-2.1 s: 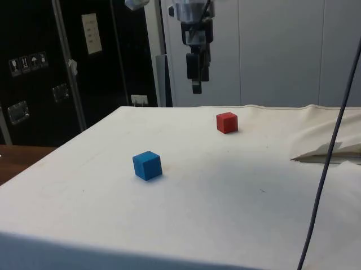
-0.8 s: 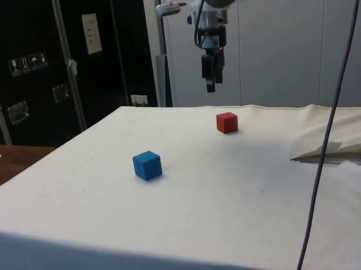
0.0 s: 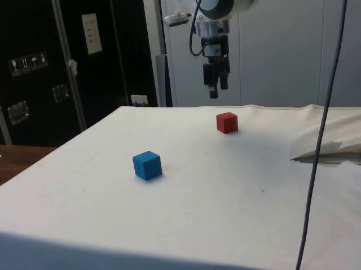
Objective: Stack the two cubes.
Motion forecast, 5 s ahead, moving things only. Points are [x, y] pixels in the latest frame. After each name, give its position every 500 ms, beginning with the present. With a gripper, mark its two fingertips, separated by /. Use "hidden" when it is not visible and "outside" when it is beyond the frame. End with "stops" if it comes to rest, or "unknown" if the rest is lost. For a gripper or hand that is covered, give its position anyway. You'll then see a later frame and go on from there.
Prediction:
robot gripper: [214, 97]/[224, 89] [213, 99]/[226, 90] [213, 100]/[228, 92] [212, 101]/[230, 92] [211, 101]/[231, 93] [210, 100]/[232, 93] [209, 100]/[234, 93] [208, 101]/[235, 94] [210, 108]/[236, 100] [210, 118]/[236, 110] [212, 121]/[237, 113]

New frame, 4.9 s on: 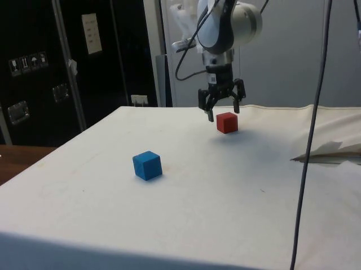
red cube: [227, 123] [227, 123] [228, 122] [227, 120] [215, 109] [203, 101] [190, 96] [182, 89] [176, 82] [169, 82] [157, 84]
robot gripper: [212, 121]/[237, 113] [215, 123]/[240, 114] [218, 124]/[237, 116] [218, 123]/[233, 115] [207, 112]/[222, 105] [195, 105]/[210, 96] [182, 99]/[198, 91] [174, 92]/[190, 84] [167, 86]/[183, 77] [160, 86]/[176, 76] [147, 89]/[164, 78]

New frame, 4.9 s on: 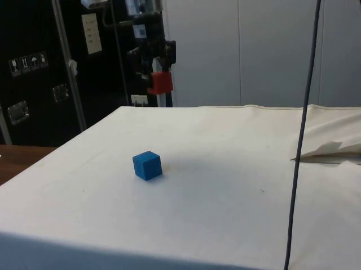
red cube: [160, 83] [147, 87] [136, 92] [131, 98] [134, 104] [132, 113] [131, 130] [135, 146] [140, 148] stops
robot gripper: [150, 88]/[167, 77] [136, 92]/[153, 80] [126, 97]/[143, 85] [120, 103]/[137, 90] [124, 110]/[141, 97] [121, 119]/[139, 106] [120, 137]/[139, 123] [124, 153]/[143, 138] [129, 155]/[148, 141] [127, 156]/[153, 141] [122, 144]/[150, 130]

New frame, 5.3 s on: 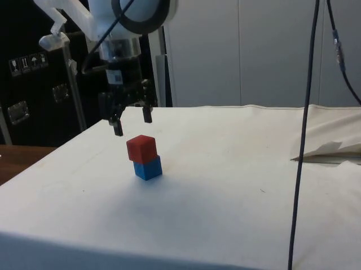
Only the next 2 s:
robot gripper: [119, 135]/[148, 122] [119, 115]/[145, 103] [122, 105]/[145, 92] [133, 98]/[154, 86] [151, 91]/[169, 80]

